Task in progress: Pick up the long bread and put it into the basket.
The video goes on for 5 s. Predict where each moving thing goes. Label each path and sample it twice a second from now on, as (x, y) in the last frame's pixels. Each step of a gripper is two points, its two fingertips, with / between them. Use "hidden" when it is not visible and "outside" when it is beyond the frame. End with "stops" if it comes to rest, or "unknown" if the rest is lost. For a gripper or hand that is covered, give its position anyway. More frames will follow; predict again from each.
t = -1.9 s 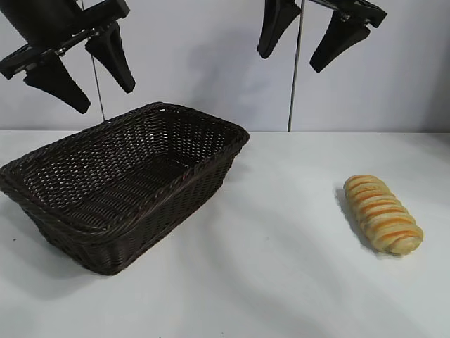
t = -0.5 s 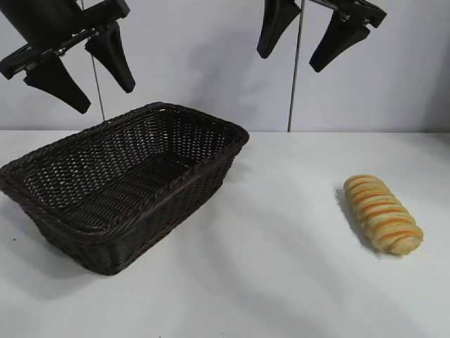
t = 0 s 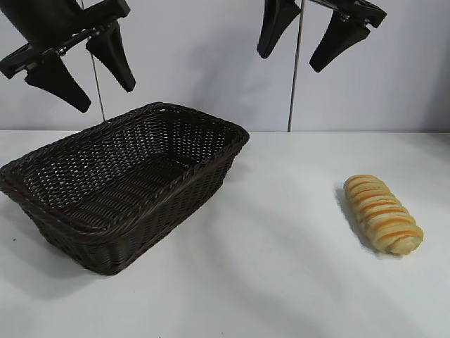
dark wicker basket: (124, 186) (124, 186) (124, 186) (124, 186) (124, 186) (124, 186) (124, 186) (124, 186) (124, 186) (130, 184) (140, 183)
left gripper: (86, 110)/(131, 90) (77, 99)/(125, 75) (49, 118)/(93, 97) (21, 137)/(61, 118) (0, 154)/(36, 136) (0, 164)/(34, 144) (0, 174)/(31, 152) (5, 210)/(47, 183) (24, 229)/(64, 199) (40, 231)/(64, 207) (45, 222)/(56, 207)

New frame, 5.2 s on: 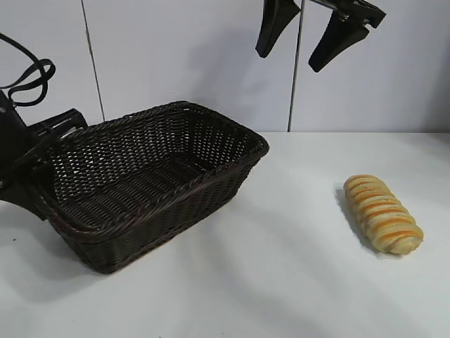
dark wicker basket: (146, 184) (158, 183) (170, 183) (173, 175) (170, 178) (171, 191) (172, 196) stops
left gripper: (44, 219)/(56, 206) (51, 203)/(65, 193) (59, 188)/(73, 180) (66, 172)/(80, 166) (72, 175)/(86, 169) (79, 188)/(93, 183) (75, 184)/(97, 174) (65, 170)/(101, 152) (58, 126)/(99, 102) (63, 92)/(103, 63) (76, 90)/(116, 61)
right gripper: (262, 56)/(314, 70) (261, 56)/(314, 70) (261, 56)/(314, 70) (260, 56)/(313, 70) (257, 54)/(310, 70) (255, 53)/(308, 70) (255, 53)/(308, 70) (255, 53)/(308, 70) (255, 53)/(308, 70) (260, 55)/(314, 70) (282, 62)/(336, 71)

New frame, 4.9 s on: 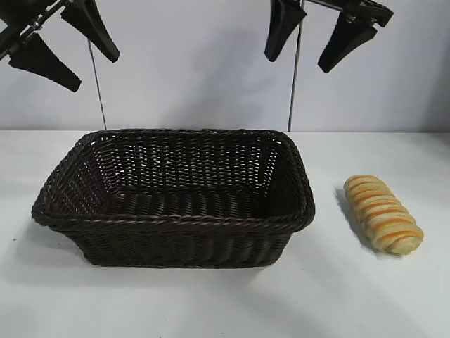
long striped bread: (382, 214) (382, 214) (382, 214) (382, 214) (382, 214) (382, 214) (383, 214) (384, 209) (386, 161) (377, 100) (312, 108)
right gripper: (270, 61)/(324, 72) (343, 68)/(398, 68) (351, 90)/(407, 90) (359, 113)/(417, 111) (362, 152)/(420, 148) (365, 194)/(422, 190) (368, 215)/(414, 210) (372, 212)/(400, 208) (375, 162)/(401, 158) (365, 100)/(393, 96) (300, 110)/(327, 104)

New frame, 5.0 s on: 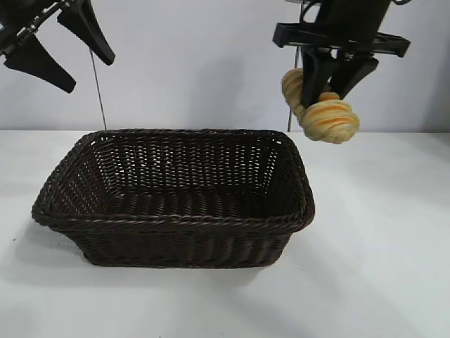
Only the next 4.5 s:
long striped bread: (319, 106) (233, 131) (206, 163) (204, 172) (215, 192) (221, 198) stops
right gripper: (307, 108)/(334, 102) (222, 134)/(248, 127) (195, 167)/(221, 156) (192, 176)/(220, 165) (176, 181)/(231, 166) (176, 156)/(239, 142) (181, 111)/(246, 105) (212, 78)/(274, 78) (261, 70)/(320, 74) (271, 70)/(331, 76)

